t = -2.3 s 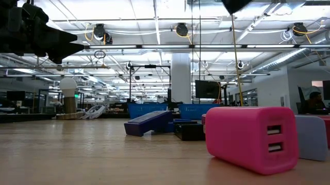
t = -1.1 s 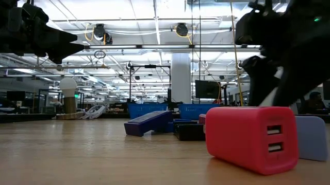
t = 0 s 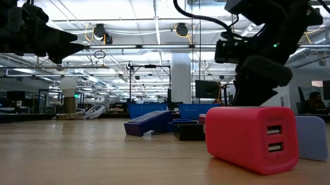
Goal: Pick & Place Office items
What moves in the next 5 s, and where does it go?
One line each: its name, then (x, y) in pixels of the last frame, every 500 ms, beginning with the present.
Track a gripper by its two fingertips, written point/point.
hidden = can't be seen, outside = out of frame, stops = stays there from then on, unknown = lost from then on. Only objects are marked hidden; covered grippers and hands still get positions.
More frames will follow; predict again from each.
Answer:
red USB charger: hidden hidden (216, 92) (210, 86) (205, 86) (207, 94) hidden hidden hidden hidden hidden
robot's right gripper: (231, 110)/(231, 108) (227, 118)/(230, 116) (209, 98)/(212, 98) (195, 81)/(200, 79) (201, 76)/(208, 74) (198, 91)/(204, 90) (194, 92)/(199, 91) (198, 101)/(202, 99) (197, 101)/(202, 98) (193, 92)/(198, 89) (175, 36)/(178, 40)

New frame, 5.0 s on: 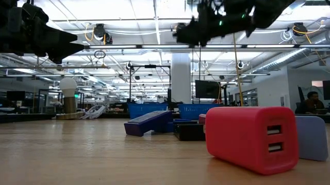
robot's right gripper: (175, 36)/(178, 40) outside outside outside outside outside outside outside outside outside outside

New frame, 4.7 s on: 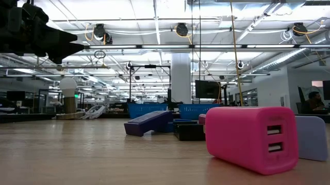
red USB charger: (210, 122) (210, 122) (209, 122) (202, 122) (202, 122) (202, 122) (200, 122) (199, 121) (188, 121) (181, 120) (181, 120)
gray-blue USB charger: (304, 138) (304, 138) (301, 136) (289, 128) (288, 128) (288, 128) hidden hidden (200, 122) stops
robot's right gripper: outside outside (304, 64)/(239, 74) (217, 102)/(204, 91) (222, 6)/(205, 28) outside (269, 71)/(245, 75) (257, 104)/(237, 108) (230, 123)/(220, 119) (212, 114)/(208, 107) (184, 83)/(188, 87)

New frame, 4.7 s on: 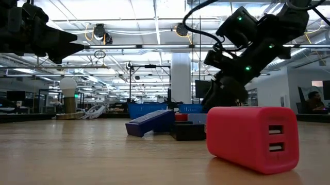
red USB charger: (181, 120) (181, 120) (181, 120) (182, 120) (182, 120) (187, 118) (195, 115) (195, 114) (196, 114) (194, 99) (193, 83)
robot's right gripper: (203, 106)/(203, 100) (180, 87)/(184, 91) (188, 107)/(194, 102) (191, 95)/(201, 88) (179, 96)/(192, 98) (183, 111)/(196, 109) (188, 115)/(200, 112) (193, 118)/(206, 115) (196, 117)/(205, 116) (198, 115)/(202, 114) (195, 82)/(199, 81)

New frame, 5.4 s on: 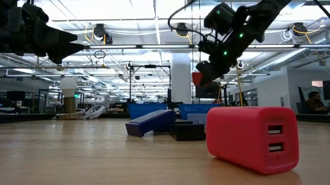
red USB charger: (200, 79) (204, 83) (202, 90) (199, 98) (199, 99) stops
robot's right gripper: (203, 79)/(206, 77) (206, 84)/(209, 84) (204, 92)/(207, 93) (202, 101)/(206, 101) (202, 101)/(206, 101) (202, 101)/(206, 101) (202, 101)/(206, 100) (202, 101)/(205, 100) (201, 101)/(205, 100) (201, 101)/(205, 100) (204, 103)/(208, 102)

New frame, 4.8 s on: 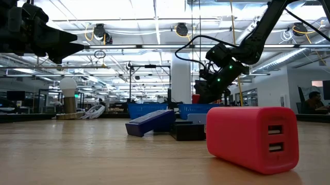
robot's right gripper: (202, 101)/(205, 100) (204, 103)/(209, 102) (198, 98)/(202, 98) (176, 69)/(179, 75) (158, 23)/(156, 39) (198, 94)/(191, 97) (226, 89)/(213, 105) (248, 67)/(228, 96) (218, 78)/(196, 87) (209, 101)/(196, 97) (202, 106)/(204, 99)

